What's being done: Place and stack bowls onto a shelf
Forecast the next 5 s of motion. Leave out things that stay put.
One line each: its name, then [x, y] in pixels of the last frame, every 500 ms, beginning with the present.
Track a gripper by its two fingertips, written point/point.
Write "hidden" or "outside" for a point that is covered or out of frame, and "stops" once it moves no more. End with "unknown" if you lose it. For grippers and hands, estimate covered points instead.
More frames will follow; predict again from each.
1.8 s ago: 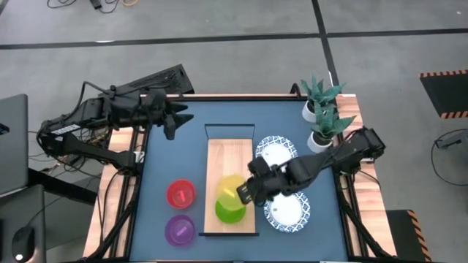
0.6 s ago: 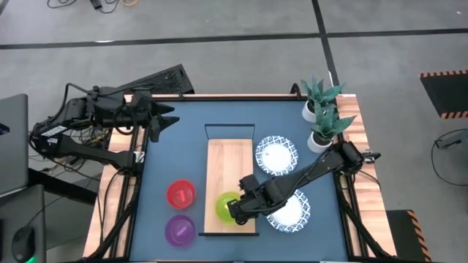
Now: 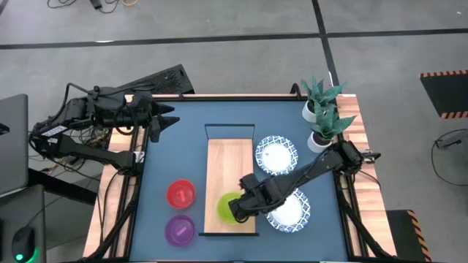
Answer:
red bowl: [181, 194] [181, 194] [181, 194] [180, 194] [180, 194] [183, 187] [186, 180] [197, 154] [206, 145] [208, 146] [210, 147]
robot's left gripper: [175, 109]/[180, 118] [172, 114]/[177, 123] [170, 136]/[174, 144] [172, 164]/[177, 172] [171, 173]/[175, 181] [169, 178]/[172, 183] [177, 175]/[177, 175] [188, 142]/[188, 142] [197, 134]/[197, 134] [201, 136]/[201, 136] [202, 134]/[202, 134]
robot's right gripper: [245, 202]/[247, 201] [239, 203]/[243, 200] [241, 199]/[248, 195] [253, 195]/[259, 190] [259, 193]/[265, 188] [259, 194]/[265, 188] [255, 188]/[261, 184] [225, 167]/[231, 163] [222, 151]/[227, 147] [225, 146]/[230, 141] [223, 147]/[230, 139]

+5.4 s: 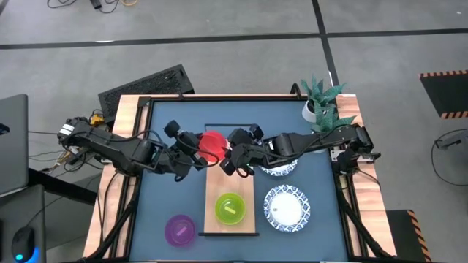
red bowl: [212, 146] [217, 152] [221, 160] [227, 181] [230, 203] [230, 207] [231, 211] stops
robot's left gripper: [204, 134]/[204, 134] [211, 140]/[211, 140] [216, 144]/[216, 146] [200, 135]/[203, 146] [190, 144]/[192, 154] [187, 146]/[190, 156] [187, 146]/[189, 155] [184, 153]/[185, 163] [180, 176]/[180, 186] [178, 203]/[177, 212] [173, 209]/[173, 217]
robot's right gripper: [222, 146]/[230, 137] [225, 146]/[230, 141] [231, 147]/[232, 147] [233, 170]/[234, 169] [238, 193]/[239, 193] [236, 198]/[236, 198] [238, 200]/[238, 200] [237, 205]/[240, 201] [231, 203]/[238, 193] [235, 203]/[242, 193] [238, 202]/[245, 192]

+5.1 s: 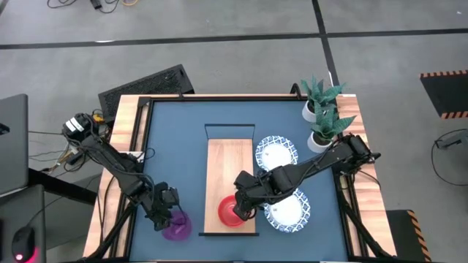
purple bowl: [176, 226] [171, 226] [179, 206] [187, 173] [194, 150] [197, 142] [201, 134] [205, 135] [207, 137] [210, 154] [224, 185]
robot's left gripper: [172, 209]/[173, 217] [173, 212]/[173, 212] [177, 192]/[177, 192] [185, 154]/[185, 154] [186, 135]/[186, 135] [187, 126]/[187, 126] [192, 123]/[192, 123] [197, 122]/[197, 122] [198, 124]/[198, 124] [202, 128]/[204, 136] [193, 135]/[195, 146]
robot's right gripper: [238, 203]/[245, 193] [238, 203]/[245, 193] [235, 198]/[243, 188] [216, 178]/[224, 169] [211, 146]/[221, 137] [211, 137]/[220, 129] [213, 133]/[222, 125] [214, 138]/[221, 130] [220, 135]/[221, 135] [222, 144]/[222, 143] [238, 181]/[238, 180]

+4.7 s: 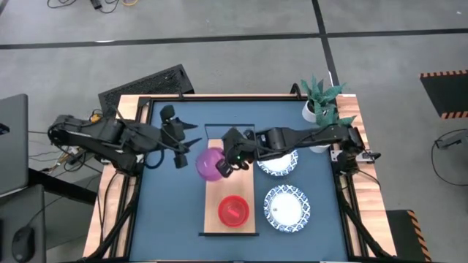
purple bowl: [212, 164] [232, 198] [235, 209] [235, 208] [235, 208] [235, 209] [234, 211] stops
robot's left gripper: [198, 126]/[201, 137] [191, 139]/[192, 150] [189, 140]/[191, 151] [189, 138]/[191, 149] [188, 138]/[190, 149] [188, 138]/[190, 149] [188, 138]/[190, 149] [188, 137]/[189, 149] [186, 138]/[188, 149] stops
robot's right gripper: [222, 154]/[222, 153] [246, 190]/[247, 190] [245, 197]/[246, 197] [243, 197]/[243, 197] [243, 197]/[243, 197] [243, 197]/[243, 197] [241, 201]/[242, 200] [240, 203]/[241, 201] [241, 206]/[246, 199] [271, 171]/[277, 163] [274, 178]/[277, 170]

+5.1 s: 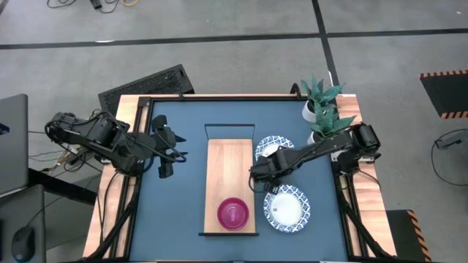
robot's right gripper: [274, 176]/[277, 168] [267, 173]/[269, 165] [266, 173]/[268, 165] [266, 174]/[268, 166] [268, 174]/[270, 166] [269, 171]/[270, 167] [272, 169]/[272, 169] stops

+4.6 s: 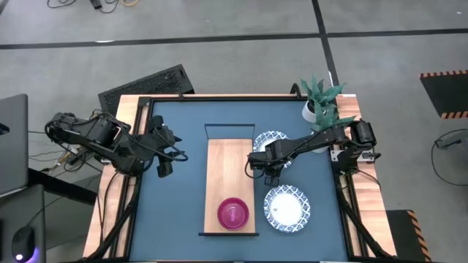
blue-patterned white paper bowl: [273, 150] [273, 150] [271, 152] [273, 157] [272, 151] [265, 153] [259, 154] [250, 161] [246, 165] stops
robot's left gripper: [182, 141]/[185, 151] [182, 141]/[185, 151] [182, 141]/[184, 151] [180, 141]/[182, 151] [186, 143]/[188, 153] [216, 148]/[218, 157] [224, 152]/[225, 159] [228, 149]/[229, 162] [228, 147]/[229, 159] [228, 149]/[229, 156] [228, 152]/[229, 153]
robot's right gripper: [272, 171]/[274, 165] [273, 168]/[273, 167] [270, 167]/[270, 166] [271, 173]/[272, 171] [271, 165]/[272, 164] [266, 152]/[267, 152] [261, 163]/[262, 162] [258, 171]/[258, 170] [252, 173]/[252, 172] stops

